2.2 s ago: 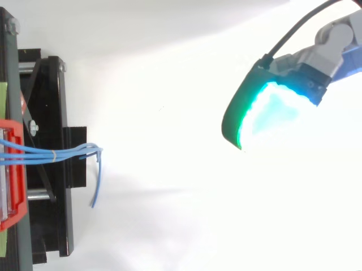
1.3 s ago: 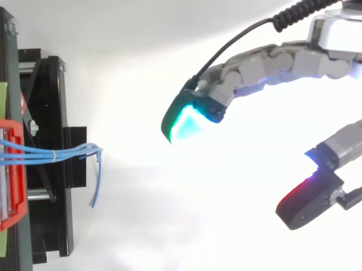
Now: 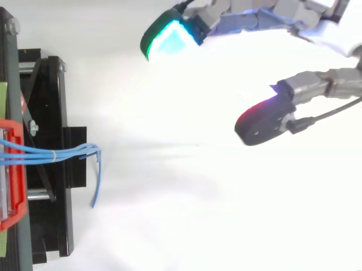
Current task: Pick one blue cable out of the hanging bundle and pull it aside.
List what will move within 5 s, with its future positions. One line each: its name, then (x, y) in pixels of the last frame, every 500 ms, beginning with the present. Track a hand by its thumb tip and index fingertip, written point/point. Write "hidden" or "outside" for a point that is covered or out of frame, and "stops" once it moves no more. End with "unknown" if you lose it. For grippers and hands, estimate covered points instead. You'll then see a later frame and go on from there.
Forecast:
blue cable: (52, 151) (52, 151) (52, 151) (52, 151) (53, 155) (56, 159) (56, 158) (56, 156) (57, 157) (60, 159) (63, 162)
blue cable: (59, 155) (59, 155) (59, 155) (59, 155) (60, 159) (61, 163) (61, 162) (61, 162) (62, 163) (63, 167) (65, 169)
blue cable with tan band: (71, 158) (71, 158) (71, 158) (71, 158) (71, 162) (72, 168) (71, 169) (70, 169) (70, 171) (71, 174) (73, 178)
robot hand with glowing fingertips: (234, 130)/(156, 61) (191, 145)/(125, 91) (147, 159)/(95, 120) (113, 178)/(68, 150) (98, 202)/(53, 177) (90, 210)/(50, 191) (82, 199)/(50, 187) (74, 188)/(51, 184) (68, 183)/(50, 186) (75, 187)/(59, 189) (85, 198)/(70, 194)

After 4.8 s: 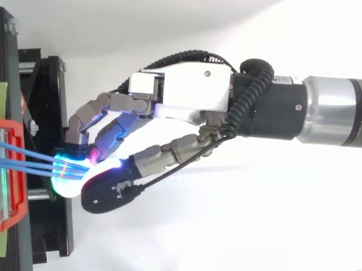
blue cable: (62, 161) (64, 162) (65, 162) (69, 163) (71, 160) (71, 151) (74, 139) (76, 136) (75, 136) (76, 133) (80, 129)
blue cable: (64, 169) (66, 168) (67, 168) (69, 170) (71, 168) (71, 158) (73, 146) (75, 144) (75, 145) (76, 142) (79, 137)
blue cable with tan band: (72, 177) (73, 178) (72, 178) (73, 181) (74, 179) (73, 169) (73, 159) (74, 157) (74, 157) (74, 158) (76, 165)
robot hand with glowing fingertips: (83, 192)/(67, 193) (84, 203)/(70, 195) (73, 202)/(63, 196) (74, 206)/(68, 200) (78, 202)/(74, 197) (70, 184)/(72, 185) (69, 175)/(74, 172) (72, 174)/(75, 170) (70, 169)/(73, 167) (73, 168)/(76, 164) (84, 173)/(81, 159)

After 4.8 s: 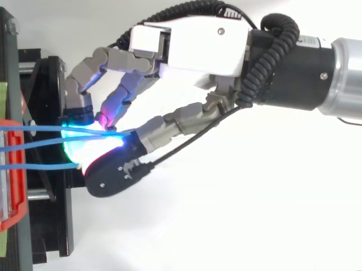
blue cable: (79, 130) (80, 128) (84, 126) (85, 123) (86, 119) (85, 117) (88, 116) (89, 113) (89, 112) (100, 110) (95, 108)
blue cable: (78, 138) (79, 136) (79, 135) (81, 133) (83, 131) (83, 133) (89, 131) (90, 129) (88, 130) (98, 135) (107, 137)
blue cable with tan band: (76, 165) (76, 164) (76, 164) (76, 160) (76, 156) stops
robot hand with glowing fingertips: (84, 174)/(80, 160) (84, 172)/(83, 158) (75, 149)/(83, 156) (83, 157)/(86, 154) (92, 165)/(90, 152) (85, 153)/(90, 150) (96, 159)/(91, 149) (87, 142)/(91, 145) (79, 134)/(93, 142) (101, 154)/(94, 140) (95, 145)/(95, 141)

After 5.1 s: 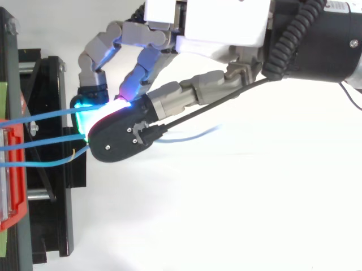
blue cable: (92, 108) (88, 106) (97, 107) (98, 108) (96, 112) (98, 118) (96, 119) (94, 122) stops
blue cable: (107, 137) (76, 151) (71, 158) (66, 157) (63, 156) stops
robot hand with glowing fingertips: (89, 138)/(95, 141) (118, 161)/(99, 140) (92, 128)/(101, 137) (105, 120)/(110, 134) (114, 121)/(116, 134) (113, 132)/(114, 139) (107, 129)/(110, 139) (113, 138)/(115, 139) (111, 132)/(119, 136) (112, 130)/(123, 135) (117, 132)/(129, 135)

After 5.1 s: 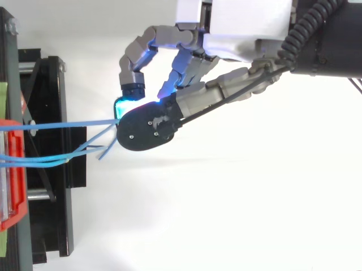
blue cable: (95, 123) (96, 123) (100, 134) (99, 142) (98, 149) (95, 151) (96, 147) (97, 145) (99, 144) stops
robot hand with glowing fingertips: (118, 132)/(130, 134) (126, 129)/(139, 135) (140, 146)/(146, 154) (142, 155)/(145, 165) (140, 163)/(141, 173) (138, 164)/(135, 175) (145, 161)/(138, 172) (153, 160)/(143, 171) (162, 159)/(149, 167) (164, 161)/(151, 169) (164, 164)/(152, 172)

